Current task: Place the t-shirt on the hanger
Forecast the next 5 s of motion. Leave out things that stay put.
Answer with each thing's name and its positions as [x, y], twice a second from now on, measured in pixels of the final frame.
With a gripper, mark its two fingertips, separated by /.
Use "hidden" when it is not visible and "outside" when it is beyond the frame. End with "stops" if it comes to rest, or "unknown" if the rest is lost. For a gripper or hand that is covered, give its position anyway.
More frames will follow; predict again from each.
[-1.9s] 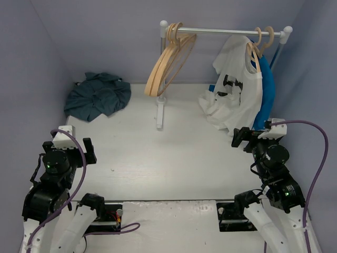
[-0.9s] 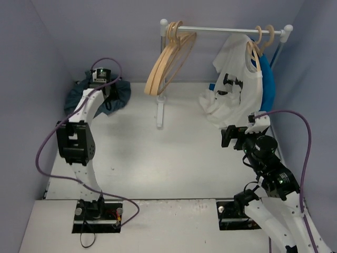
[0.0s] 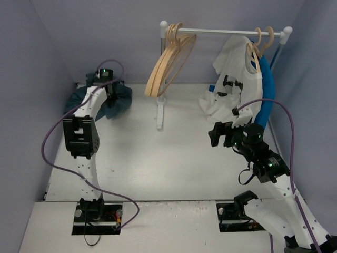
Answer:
dark teal t-shirt: [99, 98] [121, 129] [129, 154] [130, 159] [129, 158] [128, 156] [129, 142] [141, 136] [150, 153] [150, 156] [150, 157]
robot's left gripper: [113, 102]/[113, 102] [93, 101]/[93, 101] [101, 131]/[101, 131] [93, 133]/[93, 133] [93, 132]/[93, 132] [93, 132]/[93, 132] [92, 108]/[92, 108] [95, 90]/[95, 90] [102, 146]/[102, 146] [98, 134]/[112, 130] [133, 148]/[147, 148]
robot's right gripper: [209, 132]/[228, 128] [201, 135]/[218, 128] [173, 151]/[185, 142] [152, 174]/[164, 164] [151, 180]/[162, 172] [155, 173]/[160, 170] [163, 124]/[163, 124] [187, 85]/[187, 85] [172, 133]/[172, 133] [164, 144]/[164, 144] [164, 143]/[164, 143]

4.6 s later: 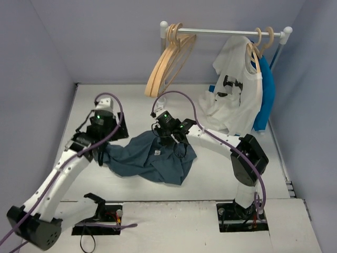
dark teal t-shirt: [150, 157] [150, 157] [150, 157] [150, 156] [150, 156] [151, 152] [150, 129] [150, 109] [153, 134] [155, 147] [156, 157]
robot's left gripper: [111, 132]/[126, 129] [136, 152]/[150, 152] [140, 160]/[153, 160] [135, 162]/[146, 161] [133, 158]/[137, 158] [131, 136]/[131, 136] [114, 84]/[114, 84] [108, 70]/[108, 70] [126, 124]/[126, 124] [135, 140]/[135, 140] [139, 133]/[139, 133]
robot's right gripper: [164, 141]/[164, 141] [165, 145]/[165, 145] [169, 148]/[169, 148] [172, 148]/[172, 148] [173, 146]/[173, 146] [174, 134]/[174, 134] [178, 80]/[178, 80] [178, 62]/[178, 62] [179, 127]/[179, 127] [175, 136]/[176, 136] [168, 110]/[181, 107]

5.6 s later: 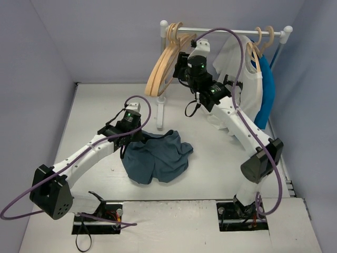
beige hanger: [177, 60] [177, 60] [178, 59] [182, 56] [186, 54] [185, 55] [179, 58] [177, 59] [177, 58] stops
robot's right gripper: [176, 66]/[185, 67] [171, 66]/[180, 67] [168, 64]/[177, 65] [167, 65]/[176, 66] [172, 72]/[179, 73] [182, 73]/[191, 75] [175, 64]/[186, 66] [169, 66]/[178, 69] [168, 64]/[177, 67] [166, 61]/[175, 64] [164, 66]/[172, 69]

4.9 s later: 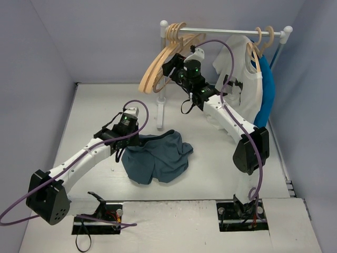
beige hanger: [179, 58] [185, 55] [208, 50] [215, 56] [208, 57] [207, 57] [208, 58] [213, 57] [222, 62] [221, 63] [219, 63]
robot's right gripper: [164, 65]/[172, 69] [169, 69]/[171, 70] [194, 67]/[195, 67] [204, 70]/[205, 71] [199, 72]/[200, 73] [199, 71]/[200, 72] [200, 69]/[201, 70] [205, 67]/[205, 68] [209, 64]/[214, 72] [212, 72]/[223, 79] [213, 68]/[227, 71]

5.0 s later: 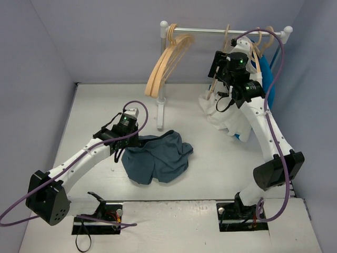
beige hanger: [219, 63] [221, 63] [227, 63] [227, 62] [234, 67] [216, 113] [196, 142] [190, 150] [186, 147] [179, 147] [178, 141]
robot's left gripper: [138, 141]/[138, 141] [138, 141]/[138, 141] [138, 141]/[138, 141] [138, 141]/[138, 141] [137, 139]/[137, 139] [137, 131]/[137, 131] [132, 126]/[132, 126] [131, 126]/[131, 126] [130, 128]/[130, 128] stops
robot's right gripper: [213, 68]/[227, 71] [217, 69]/[226, 70] [224, 67]/[224, 67] [226, 65]/[227, 65] [234, 75]/[234, 75] [223, 122]/[223, 122] [209, 151]/[210, 151] [202, 158]/[202, 158] [199, 151]/[199, 151] [190, 151]/[190, 150] [188, 144]/[188, 144]

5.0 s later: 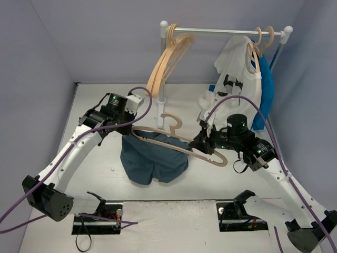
dark teal t-shirt: [154, 155] [153, 153] [151, 152] [150, 150] [149, 147] [148, 144] [146, 132] [144, 116] [143, 109] [142, 107] [141, 110]
beige hanger: [178, 142] [173, 137] [166, 141] [165, 138] [166, 133] [164, 128] [161, 114] [155, 95] [152, 88] [150, 87] [151, 91]
robot's left gripper: [131, 129]/[131, 129] [126, 121]/[126, 121] [127, 118]/[127, 118] [132, 116]/[132, 116] [122, 110]/[122, 110] [129, 107]/[129, 107] [139, 92]/[139, 92] [144, 77]/[144, 77] [151, 73]/[151, 73] [137, 70]/[146, 74] [116, 77]/[125, 86]
robot's right gripper: [189, 145]/[189, 144] [184, 142]/[184, 142] [179, 146]/[179, 145] [180, 139]/[180, 139] [178, 138]/[178, 137] [176, 135]/[176, 134] [170, 121]/[170, 121] [164, 104]/[165, 103] [164, 98]/[164, 98] [165, 98]/[165, 97] [166, 103]/[166, 103]

